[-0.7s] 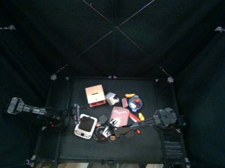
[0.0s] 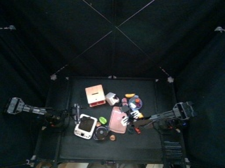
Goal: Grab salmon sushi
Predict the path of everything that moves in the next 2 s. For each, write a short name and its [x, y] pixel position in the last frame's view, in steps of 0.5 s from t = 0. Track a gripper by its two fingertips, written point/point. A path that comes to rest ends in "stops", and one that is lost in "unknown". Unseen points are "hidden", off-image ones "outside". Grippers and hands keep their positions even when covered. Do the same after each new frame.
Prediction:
right gripper: [123, 123]/[131, 115] [124, 115]/[132, 108] [124, 109]/[132, 103] stops

